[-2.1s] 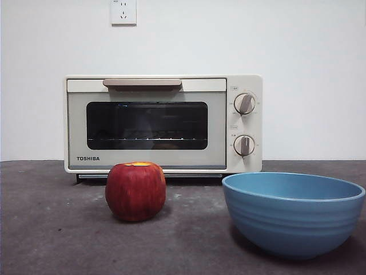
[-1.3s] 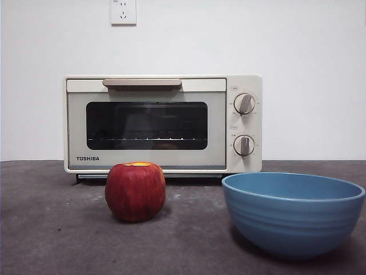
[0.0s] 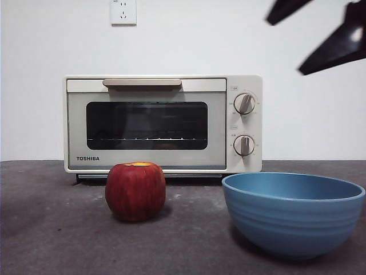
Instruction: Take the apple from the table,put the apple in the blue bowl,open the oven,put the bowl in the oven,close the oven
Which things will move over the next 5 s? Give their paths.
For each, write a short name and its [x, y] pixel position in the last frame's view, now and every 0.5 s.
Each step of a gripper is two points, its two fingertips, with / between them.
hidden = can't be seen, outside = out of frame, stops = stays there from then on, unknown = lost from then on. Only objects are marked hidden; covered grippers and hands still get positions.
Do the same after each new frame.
red apple: [136, 192] [136, 192] [136, 192] [138, 182] [151, 152] [237, 103] [283, 195] [282, 205] stops
left gripper: outside outside outside outside outside outside outside outside [25, 36]/[26, 33] [85, 47]/[88, 43] [114, 71]/[118, 68]
right gripper: [269, 22]/[301, 72] [147, 88]/[194, 115] [103, 154]/[156, 159] [107, 180]/[161, 176] [122, 161]/[172, 158] [207, 117]/[261, 111] [257, 217]/[312, 202] [257, 202]/[317, 186] [311, 118]/[343, 109] [364, 137]/[365, 134] [361, 137]/[365, 139]

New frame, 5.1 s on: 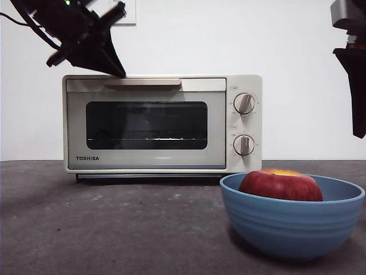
red apple: [281, 205] [281, 205] [281, 205] [281, 205] [281, 205] [281, 205] [281, 205] [275, 196] [191, 98] [166, 108] [172, 113]
blue bowl: [293, 216] [293, 216] [293, 216] [293, 216] [293, 216] [293, 216] [293, 216] [286, 208] [195, 110] [166, 116] [170, 122]
oven door with glass window: [146, 124] [146, 124] [142, 129] [136, 150] [130, 178] stops
left gripper: [122, 77]/[126, 75] [134, 80]/[137, 78] [139, 98]/[143, 95] [118, 92]/[123, 89] [82, 65]/[88, 62] [8, 65]/[14, 60] outside outside outside outside outside
right gripper: [360, 137]/[365, 140] [353, 135]/[365, 140] [347, 132]/[365, 139] [339, 136]/[365, 143] [330, 143]/[365, 152] [308, 179]/[350, 185] [330, 215]/[359, 211] [324, 209]/[345, 207] [230, 111]/[240, 114] [195, 120]/[198, 125] [196, 128]/[199, 132]

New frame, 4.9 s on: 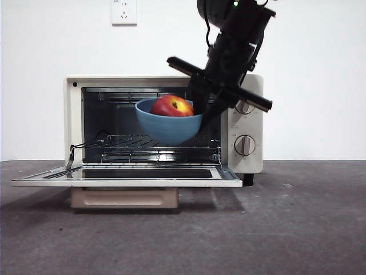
red apple: [172, 113] [172, 114] [169, 120] [166, 121] [168, 121] stops
oven door with glass window: [130, 178] [130, 178] [130, 178] [130, 178] [130, 178] [130, 178] [130, 178] [130, 178] [135, 160] [143, 132] [148, 124]
left gripper: outside outside outside outside outside outside [16, 136]/[20, 132] [32, 186]/[36, 181] [47, 172]/[50, 167] [64, 133]/[66, 129] [70, 110]/[72, 106]
right gripper: [196, 127]/[199, 131] [196, 128]/[199, 132] [192, 122]/[200, 127] [190, 122]/[198, 127] [196, 99]/[207, 105] [226, 44]/[240, 51] [294, 28]/[310, 35] [333, 39]/[350, 47] [339, 36]/[356, 44] [339, 36]/[355, 44] [331, 30]/[347, 39]

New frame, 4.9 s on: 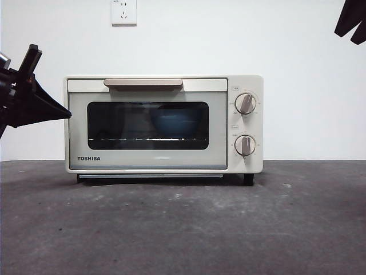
left gripper: [69, 118]/[71, 115] [71, 89]/[73, 86] [50, 49]/[54, 45] [32, 27]/[36, 21] [21, 14]/[26, 7] [14, 9]/[19, 4] [4, 3]/[8, 1] outside outside outside outside
right gripper: [338, 36]/[355, 44] [313, 16]/[329, 27] [282, 1]/[294, 14] [271, 20]/[278, 29] [263, 26]/[267, 33] [260, 19]/[264, 26] stops

